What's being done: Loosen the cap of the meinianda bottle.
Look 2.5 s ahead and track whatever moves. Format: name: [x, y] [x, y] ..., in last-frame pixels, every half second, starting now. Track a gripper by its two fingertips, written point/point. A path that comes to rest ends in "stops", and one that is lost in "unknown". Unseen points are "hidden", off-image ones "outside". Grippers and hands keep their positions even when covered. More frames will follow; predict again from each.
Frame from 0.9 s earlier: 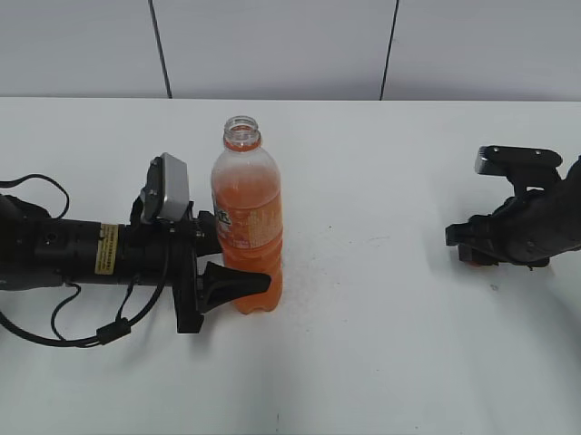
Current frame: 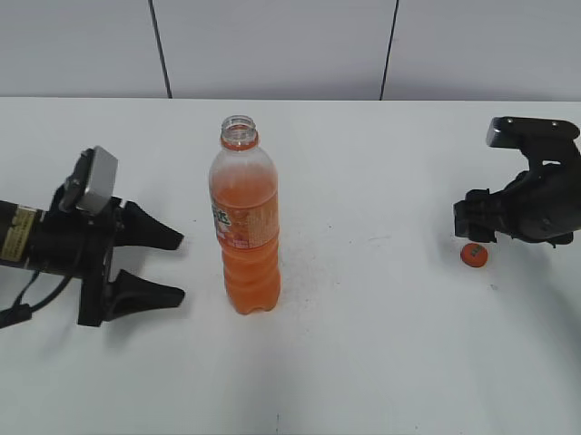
robot's left gripper: [180, 247]/[180, 286] outside/[39, 127] outside/[11, 105] outside outside outside
robot's right gripper: [467, 232]/[516, 231] [475, 142]/[525, 134] [577, 93]/outside outside outside outside

